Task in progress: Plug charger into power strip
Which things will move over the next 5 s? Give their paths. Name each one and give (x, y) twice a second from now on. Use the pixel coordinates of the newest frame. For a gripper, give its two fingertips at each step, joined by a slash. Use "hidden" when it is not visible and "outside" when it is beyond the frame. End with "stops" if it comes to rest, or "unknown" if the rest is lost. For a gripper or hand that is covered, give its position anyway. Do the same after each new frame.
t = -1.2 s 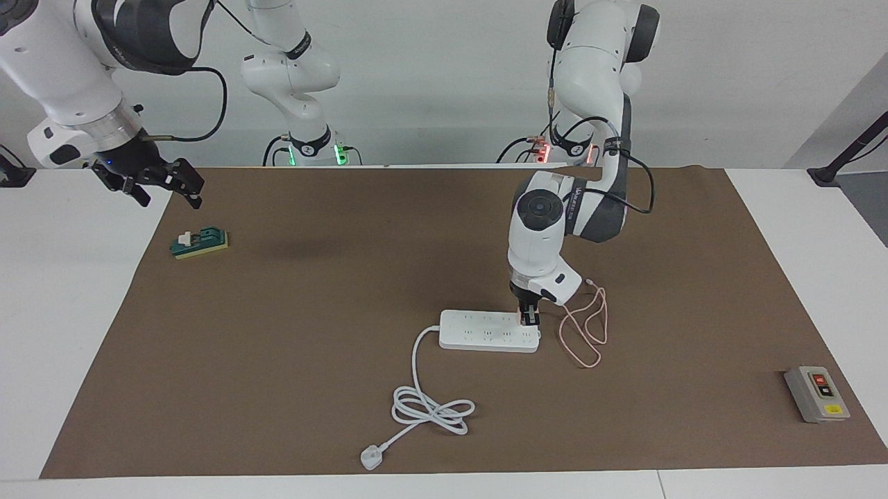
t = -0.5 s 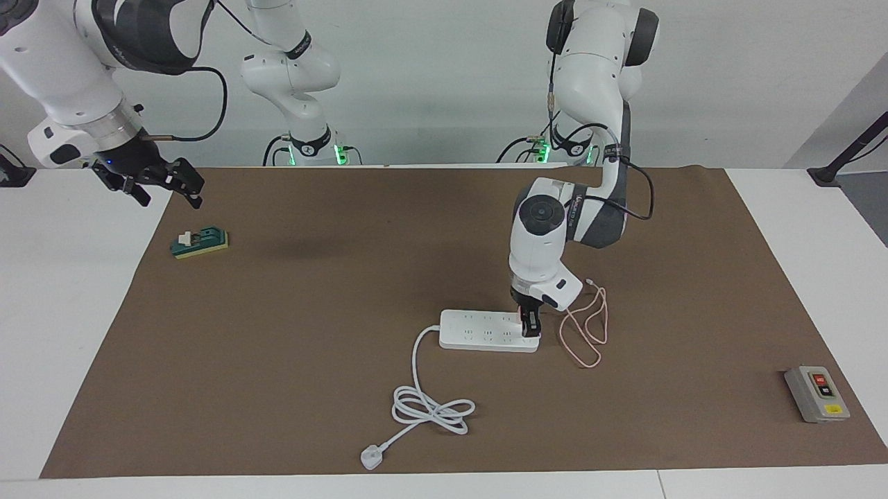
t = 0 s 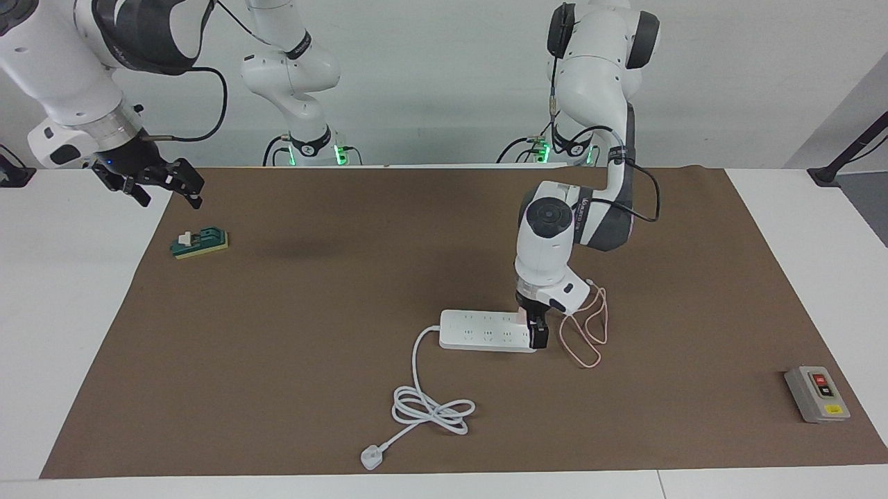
robot's left gripper: (535, 344)/(527, 309) (545, 331)/(538, 295) (598, 288)/(600, 250) (654, 263)/(681, 236) (687, 238)/(733, 230) (685, 216)/(732, 212) (710, 195)/(755, 187) (717, 192)/(759, 181) (694, 185)/(738, 175) (688, 186)/(732, 177) (671, 184)/(713, 177)

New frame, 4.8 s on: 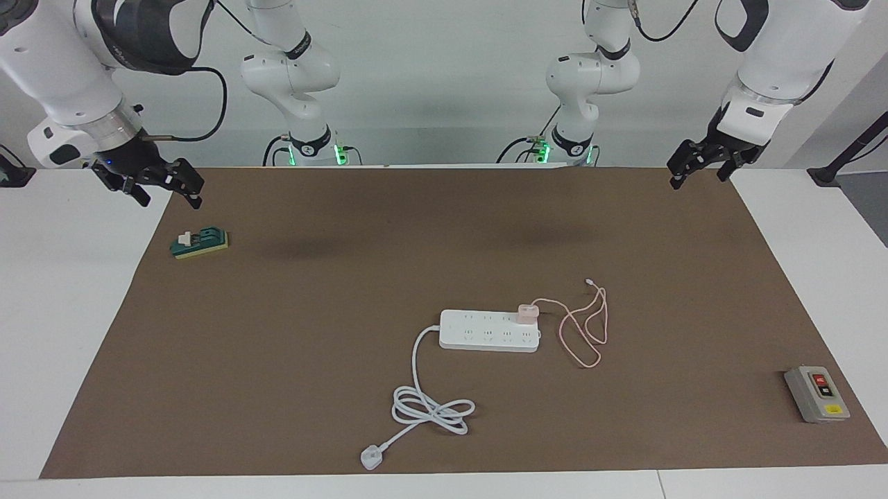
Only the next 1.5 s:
robot's left gripper: (677, 185)/(721, 177) (662, 183)/(705, 178) stops

